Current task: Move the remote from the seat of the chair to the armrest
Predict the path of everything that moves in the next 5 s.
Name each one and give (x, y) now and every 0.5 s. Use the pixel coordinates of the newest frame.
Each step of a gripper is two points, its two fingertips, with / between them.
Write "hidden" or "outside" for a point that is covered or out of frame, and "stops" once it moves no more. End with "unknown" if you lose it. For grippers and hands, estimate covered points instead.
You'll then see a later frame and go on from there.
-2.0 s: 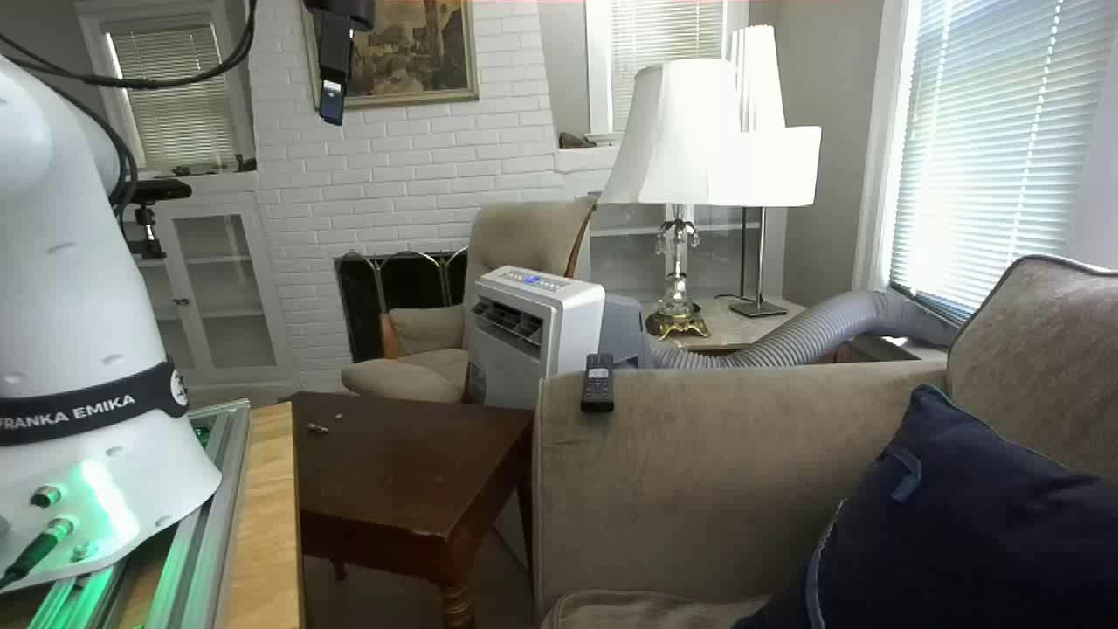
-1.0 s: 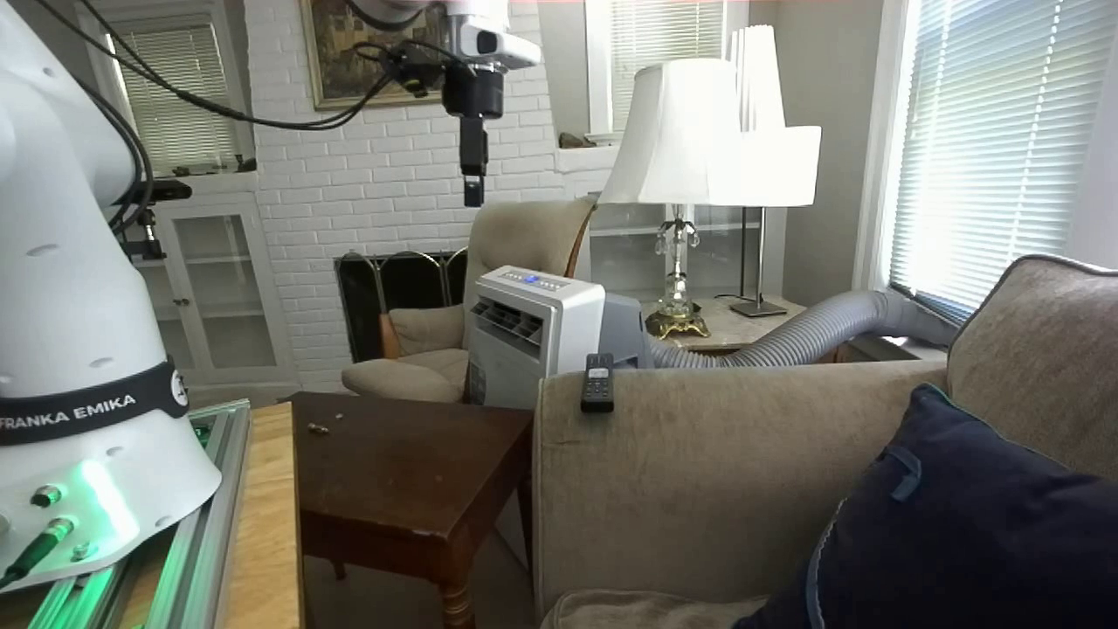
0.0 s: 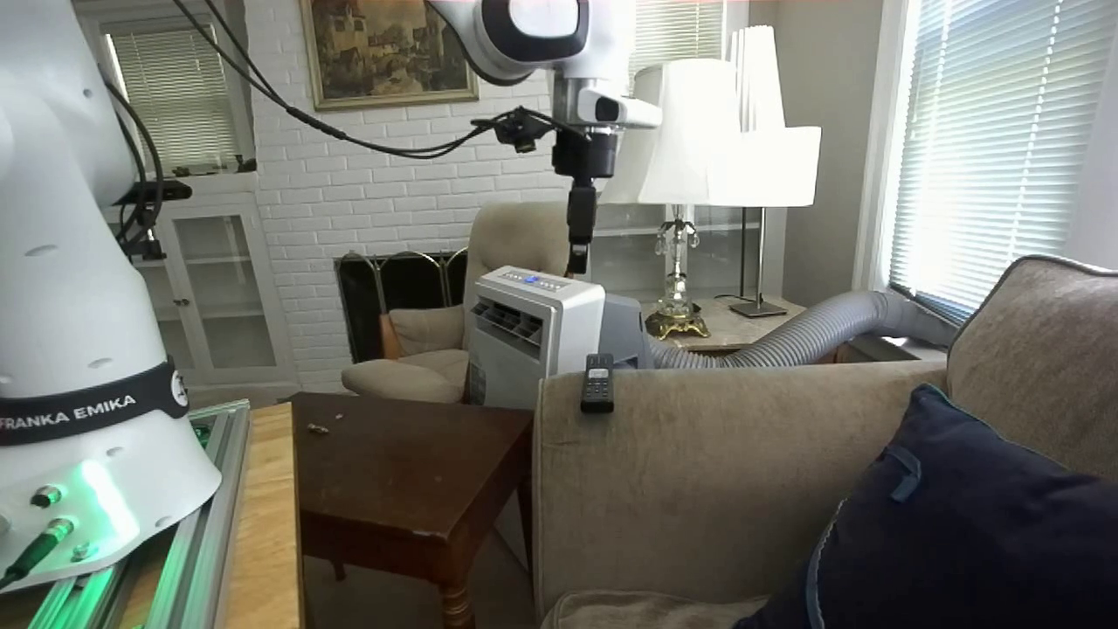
gripper: (580, 272)/(580, 259) (620, 347)/(637, 321) (595, 353)/(612, 327) (651, 408)/(681, 378) (713, 486)/(761, 460) (746, 561)/(811, 547) (715, 610)/(787, 616) outside outside (666, 627)/outside (673, 558)/(718, 573)

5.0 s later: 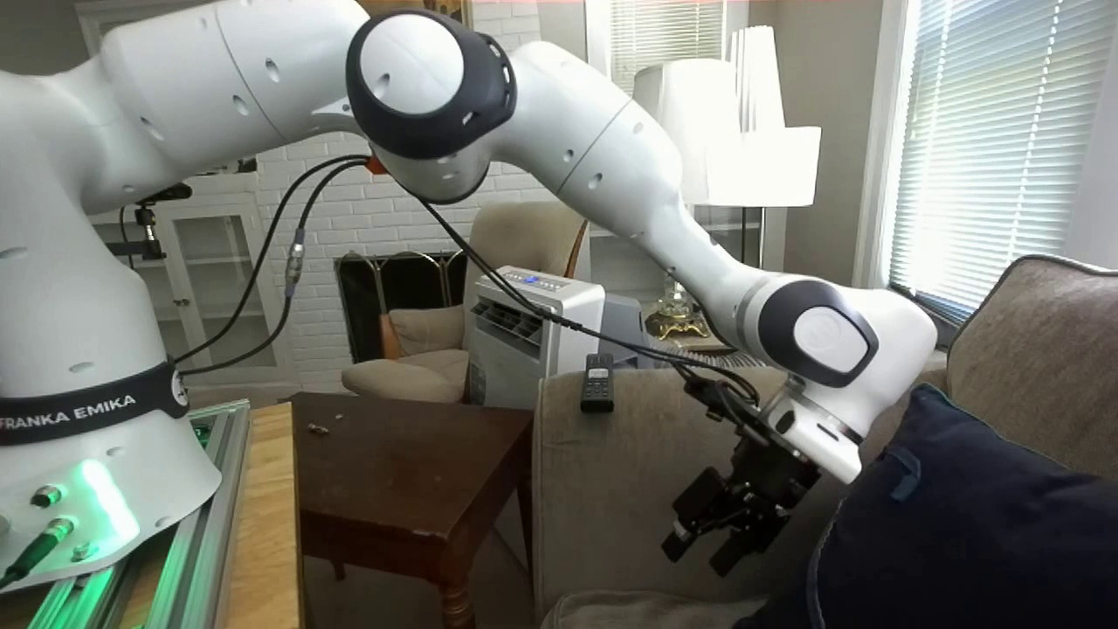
gripper: (673, 558)/(718, 573) (747, 517)/(771, 517) (755, 453)/(752, 448) (772, 480)/(735, 477) (787, 521)/(736, 518) (785, 528)/(723, 519) (782, 590)/(704, 565) outside outside outside outside

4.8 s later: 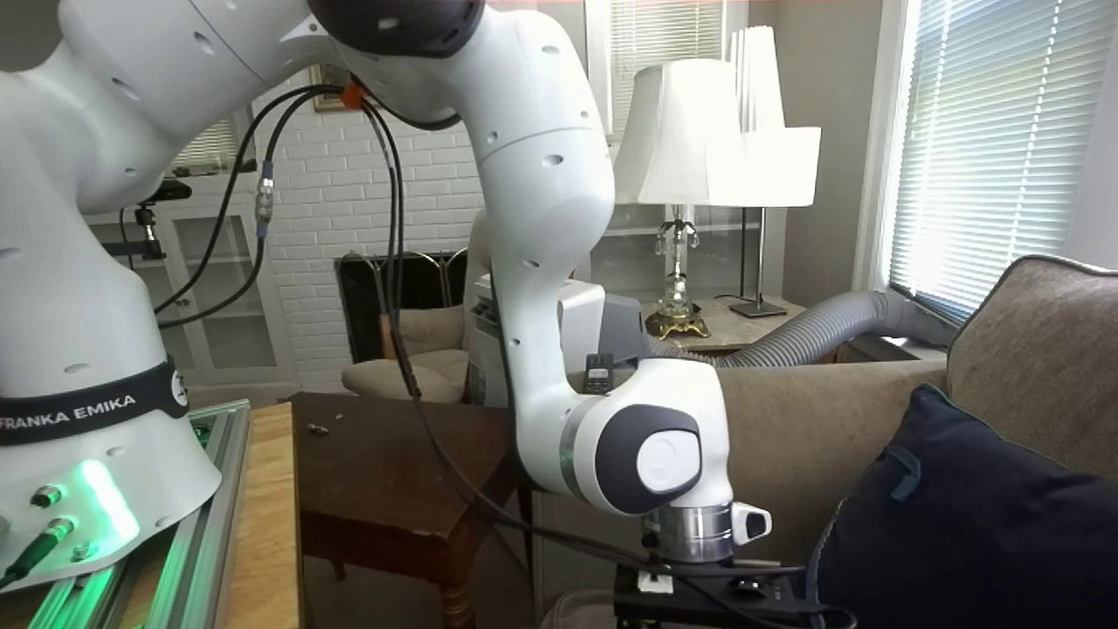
long black remote with blue buttons: hidden hidden hidden hidden hidden hidden hidden hidden (680, 608) (675, 581) (670, 554)
gripper: outside outside outside outside outside outside outside outside (700, 568)/(656, 565) (694, 530)/(651, 528) (689, 525)/(647, 523)

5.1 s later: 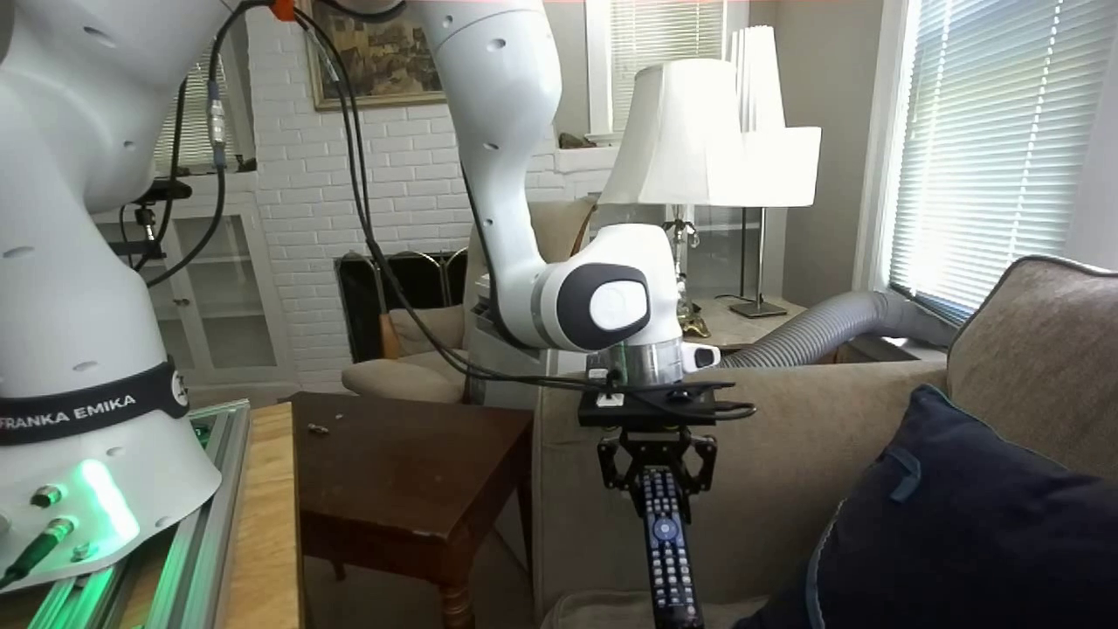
long black remote with blue buttons: (669, 550) (681, 465) (685, 428) (672, 390) (659, 363) (648, 345) (644, 344) (642, 348) (639, 353) (640, 357) (648, 365)
gripper: (687, 519)/(646, 517) (694, 439)/(657, 442) (696, 399)/(661, 405) (681, 366)/(648, 374) (664, 335)/(634, 343) (658, 319)/(629, 327) (655, 324)/(627, 331) (660, 334)/(632, 340) (653, 334)/(626, 341) (655, 340)/(628, 347) (662, 350)/(635, 356)

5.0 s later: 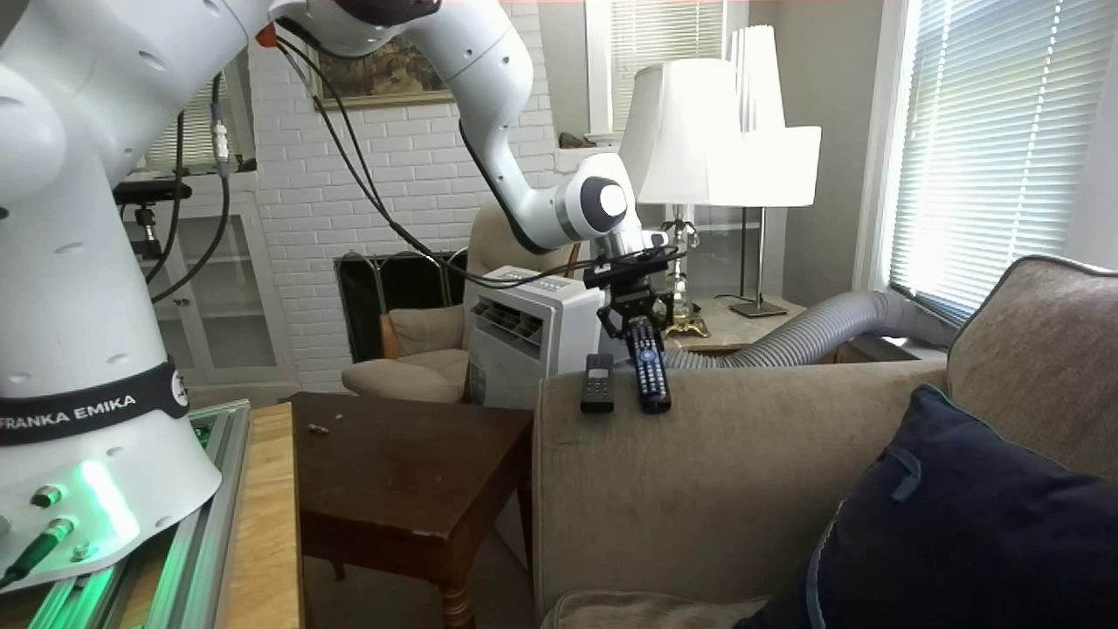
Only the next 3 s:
gripper: (662, 350)/(635, 356) (661, 352)/(635, 358) (666, 344)/(624, 354) (670, 341)/(625, 351) (677, 334)/(629, 343) (643, 332)/(587, 328) (610, 323)/(555, 319)

